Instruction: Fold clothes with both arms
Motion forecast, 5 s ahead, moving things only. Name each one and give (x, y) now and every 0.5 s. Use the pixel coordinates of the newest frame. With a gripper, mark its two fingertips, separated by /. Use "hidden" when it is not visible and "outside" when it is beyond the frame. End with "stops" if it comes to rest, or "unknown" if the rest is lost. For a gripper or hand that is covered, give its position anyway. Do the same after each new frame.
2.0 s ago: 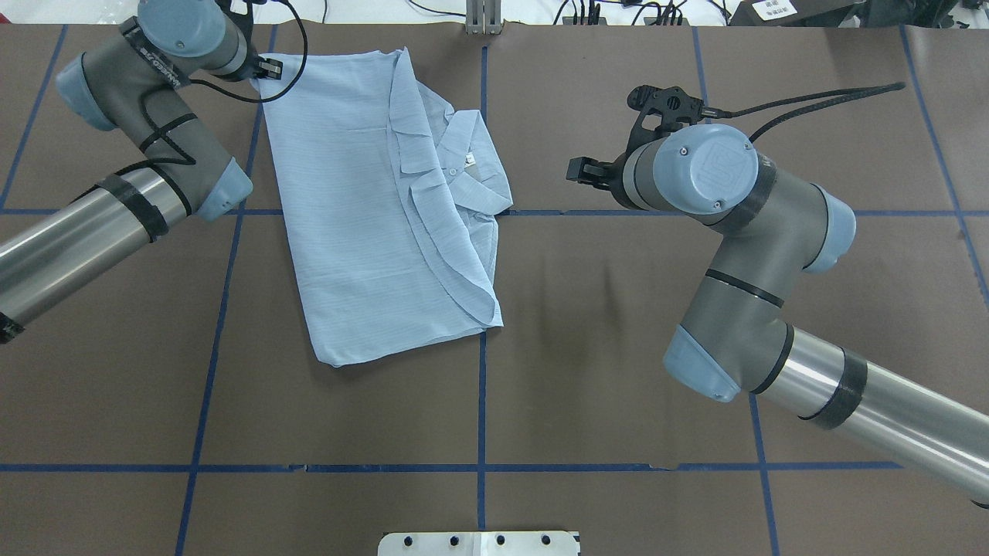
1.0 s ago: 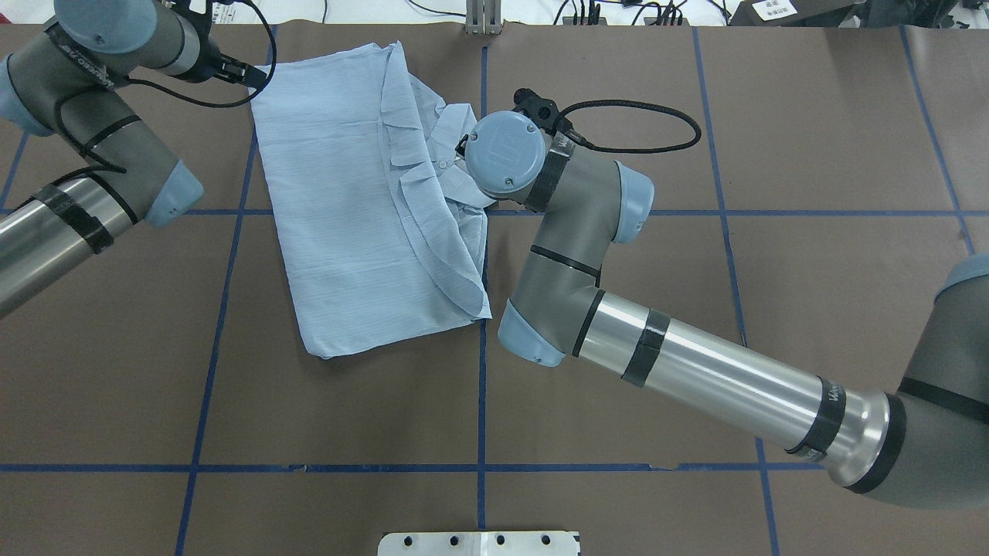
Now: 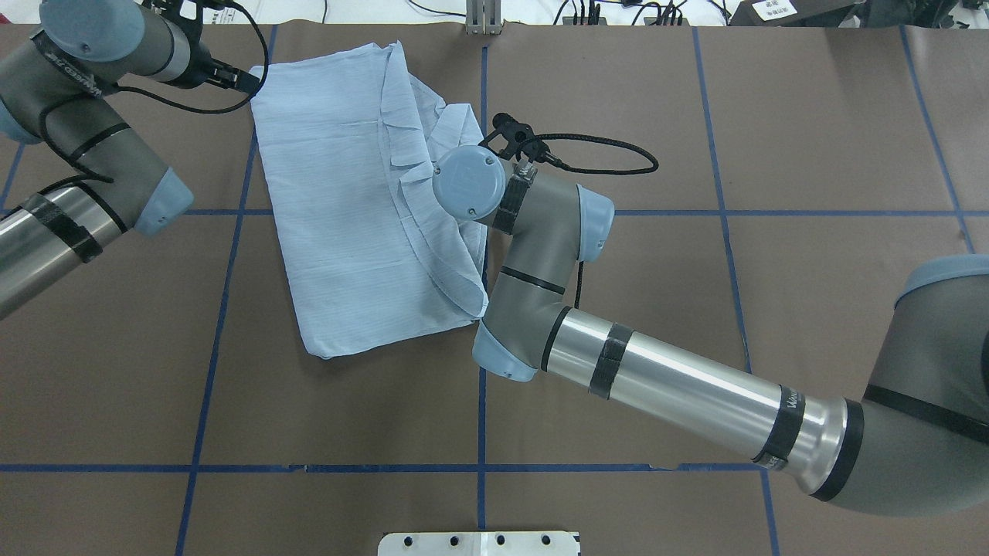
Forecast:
light blue shirt: (374, 201) (374, 201) (386, 207) (401, 214) (426, 223) (459, 234) stops
robot's right gripper: (478, 184)/(504, 204) (479, 184)/(501, 201) (475, 185)/(479, 188) (493, 194)/(495, 196) (562, 238)/(565, 240) (555, 235)/(576, 244) (498, 249)/(557, 257) (491, 326)/(547, 311) (494, 344)/(534, 326) (503, 346)/(524, 335) (503, 358)/(523, 347)

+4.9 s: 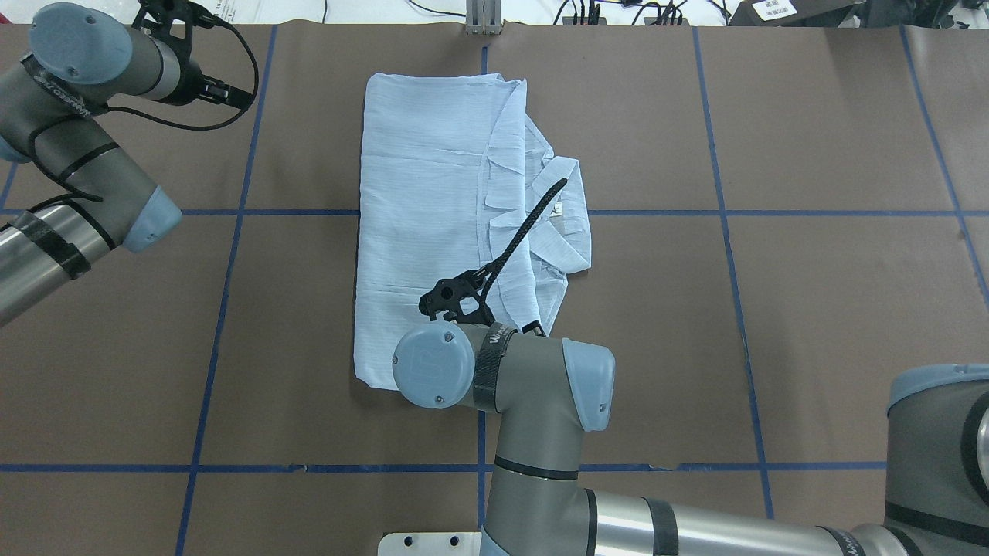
robot's left gripper: (189, 83)/(243, 101) (190, 83)/(243, 101) (191, 83)/(244, 101) (191, 84)/(245, 102) (192, 85)/(245, 102) (207, 96)/(259, 111) (250, 200)/(301, 204) (320, 329)/(376, 327) (346, 365)/(397, 362) (363, 369)/(389, 368) (374, 365)/(374, 365)
robot's right gripper: (503, 358)/(523, 347) (508, 357)/(522, 349) (521, 339)/(521, 339) (589, 332)/(589, 332) (592, 336)/(616, 332) (548, 277)/(609, 277) (539, 239)/(601, 255) (551, 233)/(613, 250) stops

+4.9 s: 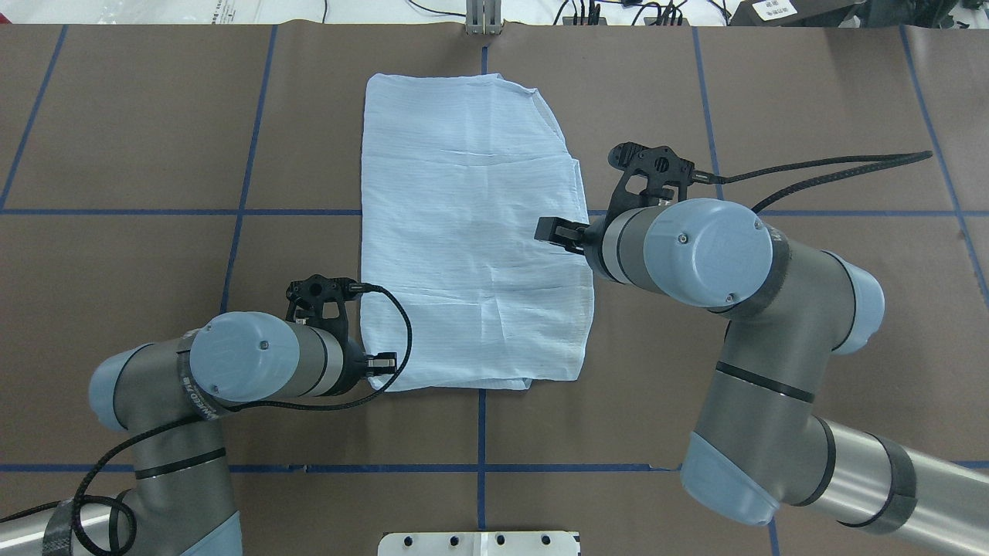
light blue shirt: (473, 235) (473, 235) (473, 235) (473, 235) (473, 235) (473, 235) (473, 235) (473, 235) (473, 231) (475, 293) (475, 334)
robot's left gripper: (375, 366)/(375, 366) (371, 360)/(372, 360) (371, 360)/(372, 360) (371, 359)/(371, 359) (370, 357)/(371, 357) (370, 357)/(371, 357) (371, 357)/(371, 357) (371, 358)/(371, 358) (377, 358)/(377, 358) (381, 405)/(381, 405) (381, 442)/(381, 442)
robot's right gripper: (551, 235)/(613, 253) (531, 276)/(585, 305) (518, 369)/(545, 396) (508, 380)/(533, 407) (508, 375)/(531, 400) (505, 367)/(527, 391) (505, 365)/(528, 389) (509, 374)/(511, 376) (515, 359)/(515, 359) (549, 402)/(549, 402) (531, 398)/(531, 398)

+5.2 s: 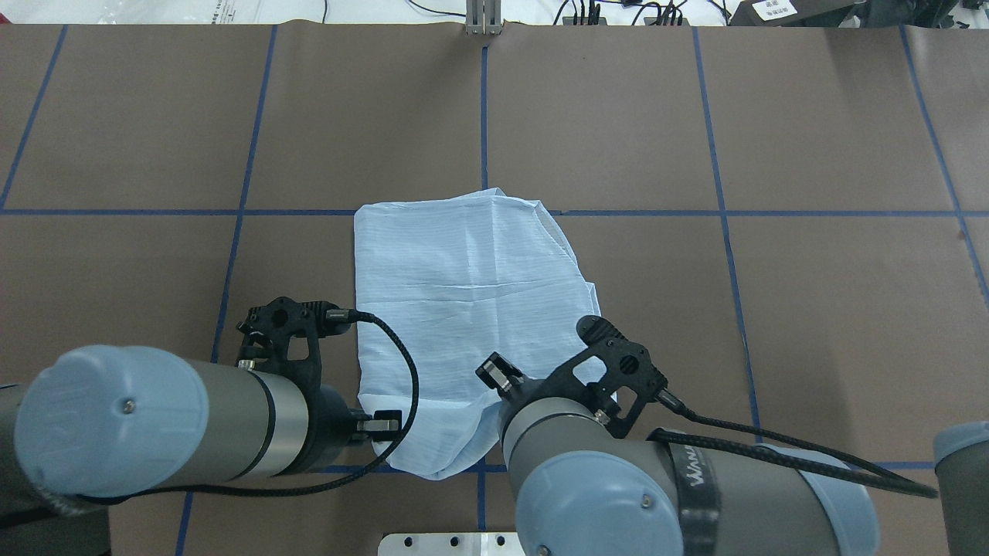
light blue shirt: (473, 327) (472, 301) (469, 285) (463, 268) (457, 256) (456, 251) stops
robot's left gripper: (377, 389)/(378, 389) (370, 278)/(370, 278) (376, 221)/(376, 221) (374, 193)/(375, 193) (365, 169)/(365, 169) (363, 168)/(366, 168) (347, 168)/(393, 170) (359, 204)/(411, 208) (349, 176)/(400, 179) (329, 127)/(380, 128) (321, 120)/(373, 124)
robot's right gripper: (504, 347)/(505, 348) (496, 254)/(496, 255) (486, 219)/(486, 219) (481, 187)/(481, 187) (491, 175)/(491, 175) (491, 171)/(495, 174) (468, 141)/(513, 165) (484, 141)/(538, 163) (493, 144)/(546, 165) (496, 147)/(549, 168) (498, 170)/(551, 190)

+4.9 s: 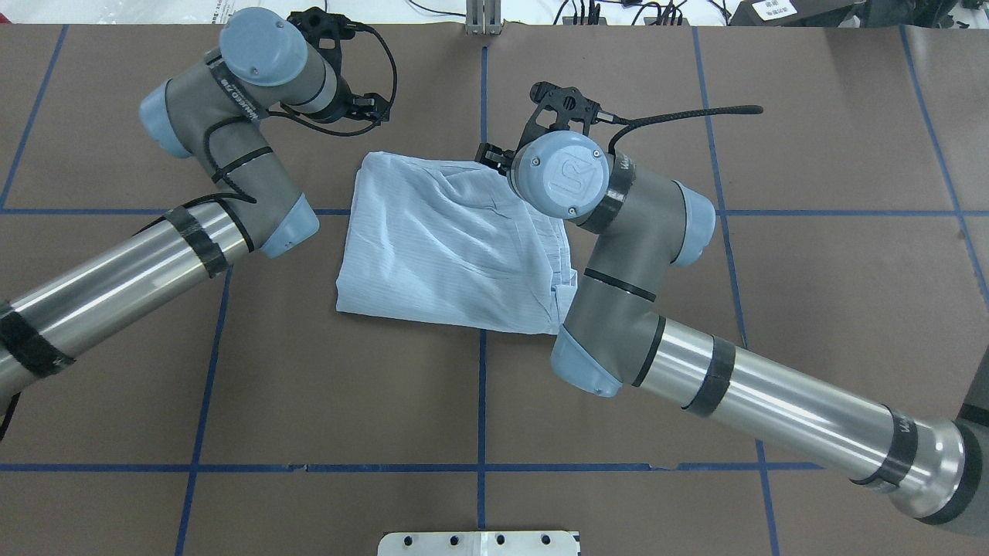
robot's left gripper: (325, 116)/(376, 120) (294, 138)/(348, 144) (292, 140)/(346, 145) (293, 140)/(346, 146) (286, 143)/(340, 149) (223, 164)/(282, 180) (33, 139)/(103, 171) outside outside outside outside
robot's right gripper: (497, 163)/(551, 183) (503, 246)/(557, 265) (519, 298)/(573, 315) (520, 303)/(573, 318) (544, 248)/(602, 263) (680, 138)/(746, 145) (911, 121)/(982, 111) outside outside outside outside

